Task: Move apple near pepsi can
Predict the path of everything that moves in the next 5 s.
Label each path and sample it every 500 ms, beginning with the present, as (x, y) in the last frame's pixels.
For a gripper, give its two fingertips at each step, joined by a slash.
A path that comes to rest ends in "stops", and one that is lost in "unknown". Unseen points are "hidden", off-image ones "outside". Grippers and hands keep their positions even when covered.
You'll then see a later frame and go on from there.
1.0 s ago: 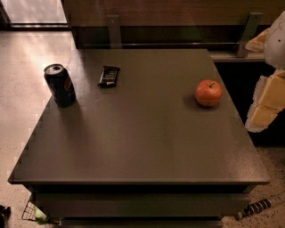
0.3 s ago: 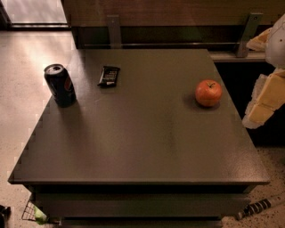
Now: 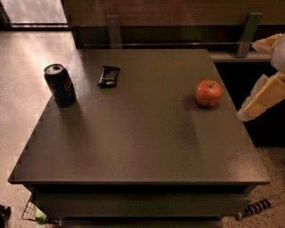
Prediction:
red apple: (208, 93) (208, 93) (208, 93) (208, 93) (208, 93) (208, 93) (207, 94) (205, 94) (204, 94) (201, 93) (194, 87)
robot gripper: (240, 116)/(253, 45) (230, 109)/(250, 48) (220, 109)/(242, 58) (212, 111)/(236, 66) (207, 111)/(231, 69) (201, 111)/(226, 72) (197, 108)/(218, 76) (194, 104)/(209, 81) (193, 102)/(205, 83) (190, 100)/(202, 81) (182, 96)/(195, 75)

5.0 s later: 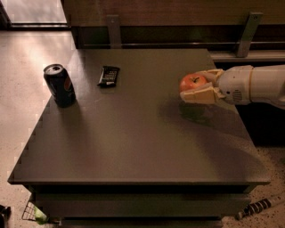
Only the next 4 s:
red apple: (194, 87) (165, 83) (131, 89) (99, 99) (72, 113) (64, 115) (59, 117) (58, 117) (56, 118)
robot gripper: (182, 96)/(195, 75) (153, 95)/(164, 70) (118, 101)/(129, 77) (87, 111)/(97, 88) (61, 125)/(68, 102) (53, 128)/(60, 103) (48, 130)/(56, 104) (47, 130)/(55, 105) (45, 133)/(53, 106)

